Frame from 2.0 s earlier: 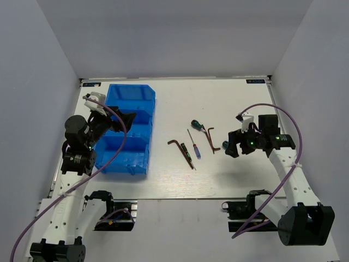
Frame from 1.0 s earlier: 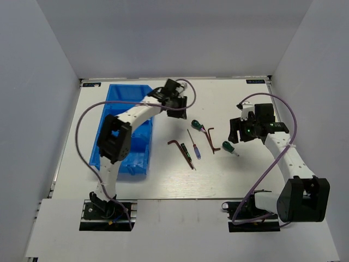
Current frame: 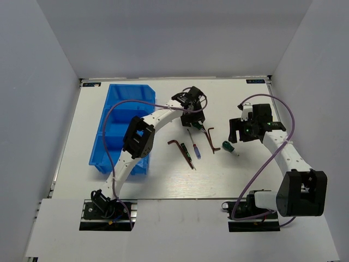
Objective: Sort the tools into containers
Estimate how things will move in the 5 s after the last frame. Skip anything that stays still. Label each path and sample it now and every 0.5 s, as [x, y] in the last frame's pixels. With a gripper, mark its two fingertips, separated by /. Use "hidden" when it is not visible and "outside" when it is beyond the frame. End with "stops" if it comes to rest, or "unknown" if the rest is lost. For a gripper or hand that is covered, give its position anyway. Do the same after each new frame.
stubby green screwdriver: [198, 126] [196, 127] [181, 111] [153, 100] [140, 96] hidden hidden hidden hidden hidden hidden
stubby green screwdriver: [230, 148] [230, 148] [230, 148] [230, 148] [230, 148] [216, 133] [192, 106] [154, 101] [139, 105] hidden hidden
robot's left gripper: [191, 125]/[202, 122] [192, 124]/[198, 122] [176, 109]/[182, 108] [130, 86]/[136, 82] [126, 95]/[136, 90] [132, 91]/[132, 91] [133, 121]/[142, 119] [125, 122]/[138, 122] [140, 128]/[140, 128] [165, 120]/[170, 120] [182, 145]/[190, 142]
robot's right gripper: [229, 139]/[243, 137] [229, 139]/[243, 137] [232, 141]/[232, 141] [227, 146]/[235, 143] [226, 149]/[235, 145] [227, 146]/[232, 143] [192, 109]/[195, 105] [145, 101]/[148, 97] [132, 104]/[137, 94] [185, 80]/[185, 80] [215, 137]/[222, 134]

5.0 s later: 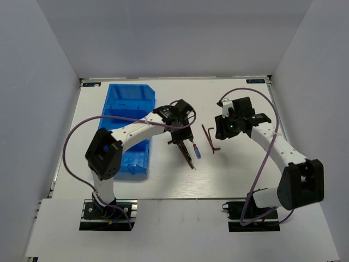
thin black and green screwdriver: [188, 156] [188, 156] [187, 156] [186, 155] [185, 154] [157, 125] [133, 128] [128, 125] [122, 129] hidden hidden
blue and red screwdriver: [194, 145] [194, 145] [194, 145] [194, 145] [194, 145] [194, 145] [194, 145] [194, 144] [193, 142] [181, 131] [146, 117]
robot's left gripper: [183, 144]/[191, 141] [181, 150]/[185, 149] [184, 148]/[188, 147] [183, 151]/[187, 150] [184, 147]/[184, 147] [147, 116]/[147, 116] [124, 122]/[124, 122] [121, 126]/[125, 119] [128, 114]/[128, 114] [136, 133]/[141, 132] [136, 137]/[141, 135]
robot's right gripper: [216, 137]/[223, 134] [223, 141]/[229, 139] [225, 141]/[230, 140] [223, 141]/[228, 140] [213, 146]/[219, 143] [203, 149]/[209, 146] [200, 150]/[206, 146] [197, 153]/[204, 149] [195, 147]/[197, 146] [182, 130]/[184, 129] [145, 120]/[145, 118]

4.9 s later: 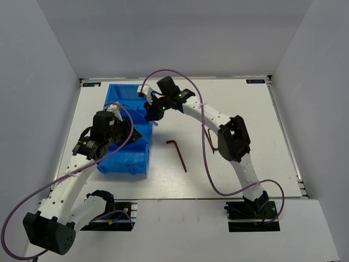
blue and red screwdriver: [146, 117] hidden hidden [135, 126] [135, 126] hidden [135, 126] hidden hidden hidden hidden
large brown hex key: [179, 154] [179, 154] [179, 154] [179, 154] [176, 152] [154, 141] [126, 155] [121, 158] stops
medium brown hex key: [210, 139] [210, 139] [210, 139] [210, 139] [210, 139] [210, 139] [210, 139] [210, 139] [210, 139] [211, 139] [194, 140]
robot's left gripper: [136, 137]/[141, 135] [141, 140]/[146, 138] [176, 142]/[181, 141] [180, 158]/[187, 157] [179, 159]/[179, 159] [155, 142]/[155, 142] [129, 155]/[129, 155] [128, 151]/[134, 142] [136, 145]/[140, 143] [138, 148]/[141, 145] [138, 131]/[147, 126]
robot's right gripper: [146, 119]/[147, 117] [133, 120]/[137, 111] [194, 108]/[202, 104] [222, 139]/[232, 138] [221, 138]/[231, 137] [220, 136]/[228, 136] [217, 138]/[227, 136] [213, 137]/[221, 134] [201, 135]/[208, 132] [205, 135]/[207, 134] [190, 131]/[190, 131]

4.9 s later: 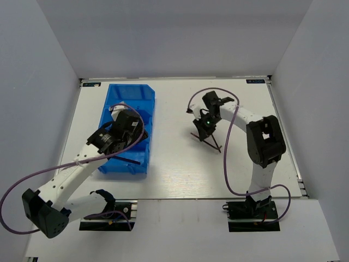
medium brown hex key: [207, 142] [141, 132] [117, 148] [127, 152] [129, 153] stops
small brown hex key: [215, 139] [215, 139] hidden [215, 139] [215, 139] [213, 140] [206, 137] [190, 129] hidden [128, 150] [128, 150]
robot's left gripper: [138, 138]/[147, 133] [131, 114]/[140, 111] [124, 118]/[134, 116] [152, 126]/[153, 126] [153, 128]/[164, 126] [152, 128]/[164, 126] [152, 127]/[163, 125] [148, 124]/[160, 123] [137, 121]/[148, 121] [135, 121]/[148, 121] [145, 126]/[160, 126]
robot's right gripper: [200, 140]/[200, 140] [136, 129]/[136, 129] [113, 139]/[114, 135] [181, 108]/[182, 108] [211, 144]/[217, 140] [212, 140]/[213, 140] [207, 140]/[207, 140] [170, 126]/[170, 126] [124, 144]/[125, 142] [145, 123]/[150, 116] [189, 127]/[202, 115]

